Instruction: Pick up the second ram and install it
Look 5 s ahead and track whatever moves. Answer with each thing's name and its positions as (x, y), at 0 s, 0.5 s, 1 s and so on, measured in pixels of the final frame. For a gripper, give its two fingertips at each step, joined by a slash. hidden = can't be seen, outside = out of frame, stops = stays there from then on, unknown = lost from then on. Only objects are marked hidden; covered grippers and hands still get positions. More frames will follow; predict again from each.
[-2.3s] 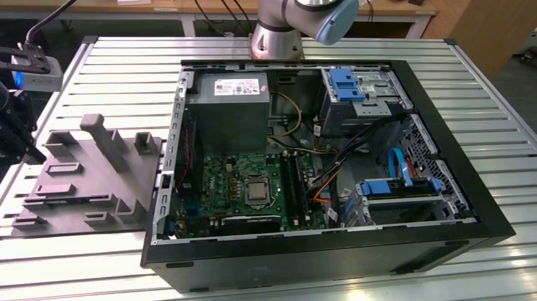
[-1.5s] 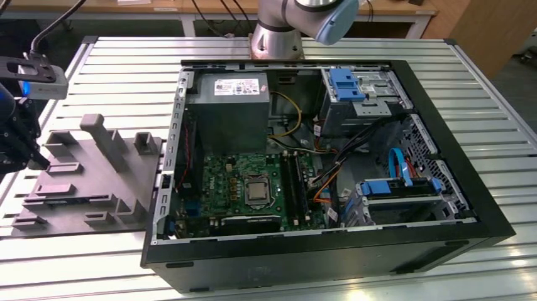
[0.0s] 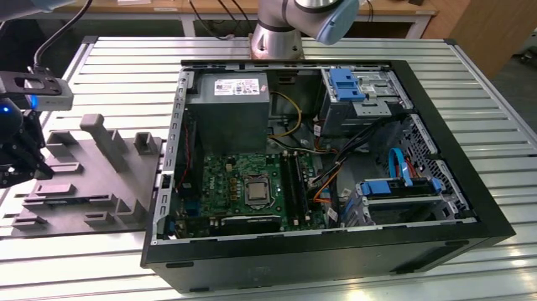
gripper: (49, 178)/(49, 178) (52, 181)/(52, 181) (54, 184)/(54, 184) (55, 186)/(55, 186) (57, 187)/(57, 187) (60, 188)/(60, 188) (62, 190)/(62, 190) (63, 191)/(63, 191) (63, 193)/(63, 193) stops

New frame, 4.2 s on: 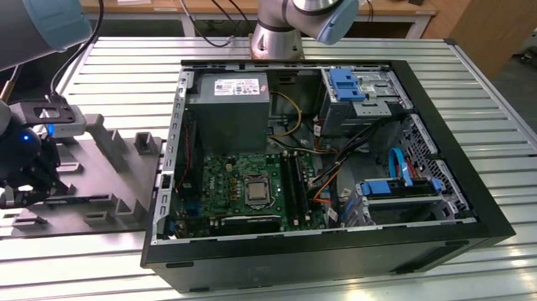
gripper: (64, 193)/(63, 194) (64, 194)/(63, 194) (65, 190)/(62, 197) (66, 185)/(61, 202) (67, 186)/(61, 203) (68, 189)/(63, 206) stops

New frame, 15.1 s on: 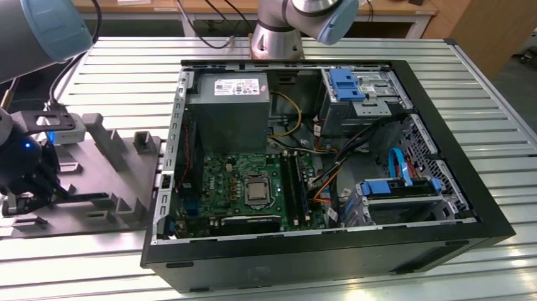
dark RAM stick: (65, 198) (63, 196) (60, 194) (58, 190) (57, 190) (57, 190) (56, 189) (53, 186) (49, 182) (45, 178) (40, 173)
gripper: (64, 198)/(63, 200) (61, 196)/(61, 198) (58, 193)/(57, 195) (55, 191)/(54, 192) (54, 190)/(54, 192) (54, 190)/(54, 192) (53, 190)/(53, 191) (50, 187)/(49, 188) (45, 183)/(45, 184) (40, 178)/(39, 180) (33, 173)/(33, 174)

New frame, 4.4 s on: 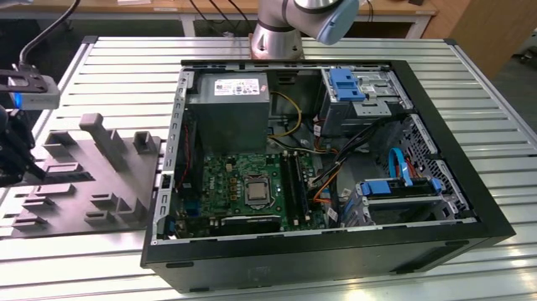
dark RAM stick: (46, 179) (41, 174) (36, 169) (32, 164) (27, 159) (22, 154) (17, 150) (15, 148) (13, 145) (10, 142) (6, 138)
gripper: (41, 179)/(40, 180) (35, 174)/(34, 175) (30, 170)/(29, 171) (24, 165)/(23, 166) (18, 159)/(17, 161) (12, 154)/(11, 155) (7, 150)/(7, 152) (5, 148)/(4, 149) (3, 146)/(2, 147) outside outside

